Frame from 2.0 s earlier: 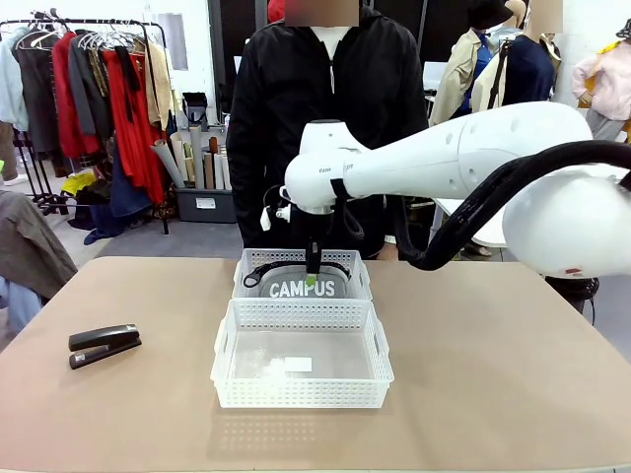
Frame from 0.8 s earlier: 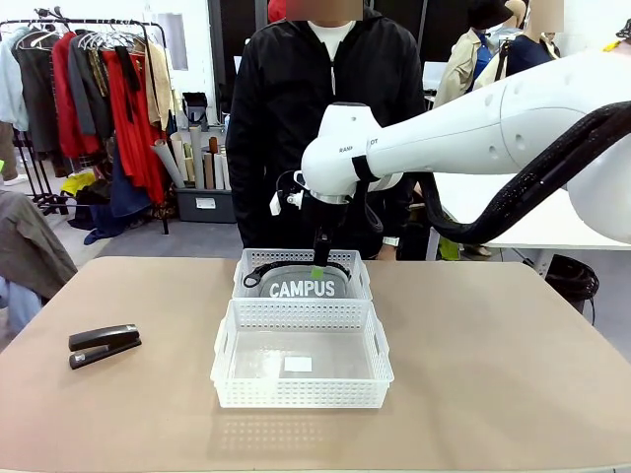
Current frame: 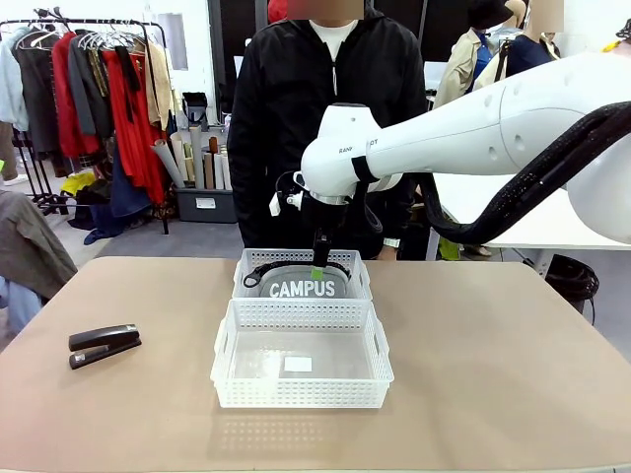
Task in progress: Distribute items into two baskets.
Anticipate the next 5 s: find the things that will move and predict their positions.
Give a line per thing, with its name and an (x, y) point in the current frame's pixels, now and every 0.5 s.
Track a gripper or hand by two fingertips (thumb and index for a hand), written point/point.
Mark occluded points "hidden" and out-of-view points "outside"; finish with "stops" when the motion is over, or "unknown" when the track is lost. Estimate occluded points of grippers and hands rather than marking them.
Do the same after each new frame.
hand on the left: outside outside outside outside outside outside (286, 246)/(277, 253) (297, 142)/(287, 146) (206, 222)/(160, 230) (187, 256)/(135, 276) (188, 260)/(137, 282)
hand on the right: (375, 273)/(382, 283) (377, 273)/(384, 283) (377, 274)/(384, 284) (377, 273)/(384, 283) (375, 273)/(382, 283) (373, 272)/(380, 282) (373, 273)/(380, 283) (369, 271)/(376, 281) (365, 269)/(372, 279) (362, 268)/(369, 278) (362, 266)/(369, 276)
robot's right gripper: (319, 256)/(315, 277) (328, 247)/(323, 267) (358, 222)/(349, 234) (413, 216)/(400, 219) (449, 217)/(438, 206) (485, 206)/(476, 191) (519, 207)/(515, 195) (538, 225)/(543, 211) stops

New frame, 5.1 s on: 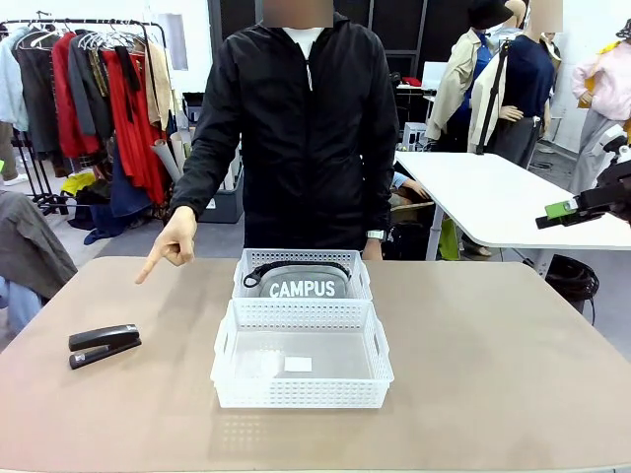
hand on the right: (362, 265)/(369, 275) (362, 266)/(369, 276) (363, 268)/(370, 278) (364, 269)/(371, 279) (374, 271)/(381, 281) stops
robot's left gripper: (0, 170)/outside (10, 171)/outside (51, 201)/(34, 209) (74, 230)/(63, 226) (93, 257)/(85, 242) (98, 281)/(92, 261) (100, 301)/(99, 277) (100, 310)/(99, 285) (111, 326)/(109, 299) (116, 343)/(114, 316) (117, 352)/(114, 325)

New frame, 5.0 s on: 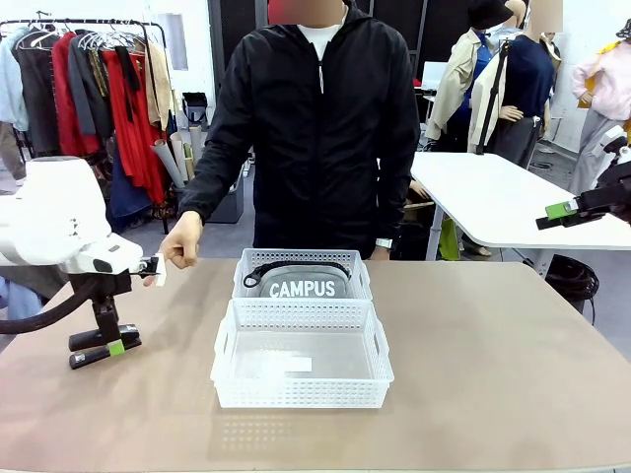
black stapler: (104, 345) (104, 345) (104, 345) (104, 344) (104, 344) (103, 316) (83, 279) (71, 250) stops
hand on the left: (189, 264)/(145, 285) (190, 264)/(147, 285) (201, 257)/(166, 275) (236, 235)/(233, 242) outside outside outside outside outside outside (326, 258)/(307, 293)
robot's left gripper: (117, 352)/(114, 325) (117, 352)/(114, 326) (115, 351)/(113, 332) (114, 348)/(113, 338) (115, 348)/(113, 338) (113, 320)/(112, 310) (92, 285)/(94, 275) (79, 254)/(84, 245) stops

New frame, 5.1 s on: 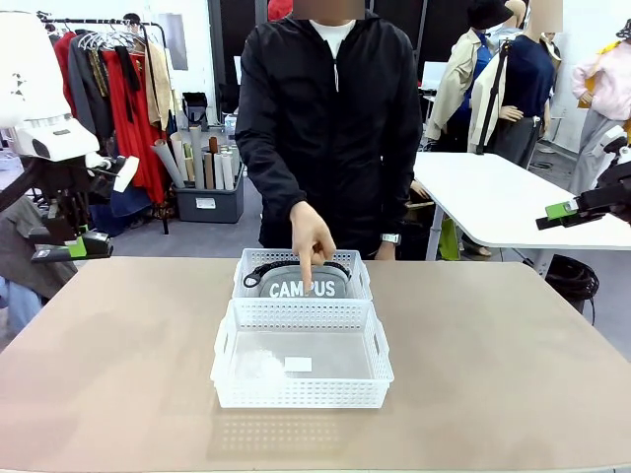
black stapler: (71, 245) (71, 245) (74, 252) (78, 261) (93, 270) (124, 280) (177, 287) (229, 291) (267, 301) (290, 317) (302, 334)
robot's left gripper: (80, 254)/(85, 245) (80, 254)/(85, 245) (78, 259)/(83, 249) (81, 270)/(88, 260) (101, 277)/(107, 267) (138, 291)/(143, 280) (189, 297)/(193, 287) (238, 302)/(241, 292) (278, 312)/(279, 300) (305, 325)/(306, 313) (317, 342)/(318, 330)

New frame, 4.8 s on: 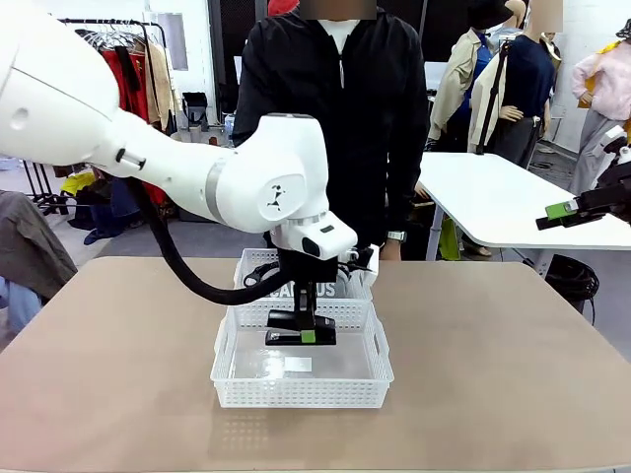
black stapler: (301, 328) (305, 342) (306, 352) (306, 357) (305, 364) stops
hand on the right: (380, 266)/(386, 277) (381, 266)/(388, 277) (383, 267)/(390, 277) (385, 269)/(391, 279) (387, 270)/(394, 280) (390, 271)/(397, 281) (393, 273)/(400, 283) (397, 274)/(404, 284) (395, 274)/(402, 284) stops
robot's left gripper: (312, 338)/(313, 326) (317, 351)/(319, 340) (319, 362)/(320, 350) (316, 368)/(318, 356) (314, 370)/(316, 349) (303, 348)/(307, 315) (302, 346)/(306, 312) (303, 345)/(307, 312) (303, 345)/(307, 312) (303, 345)/(307, 311) (298, 305)/(298, 277)

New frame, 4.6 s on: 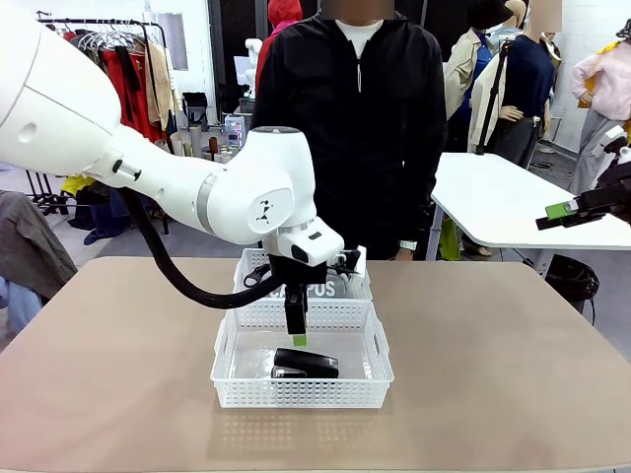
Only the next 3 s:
robot's left gripper: (303, 341)/(306, 308) (295, 296)/(294, 270) (250, 257)/(249, 248) (197, 208)/(187, 220) (140, 185)/(129, 208) (99, 175)/(91, 203) (80, 181)/(70, 200)

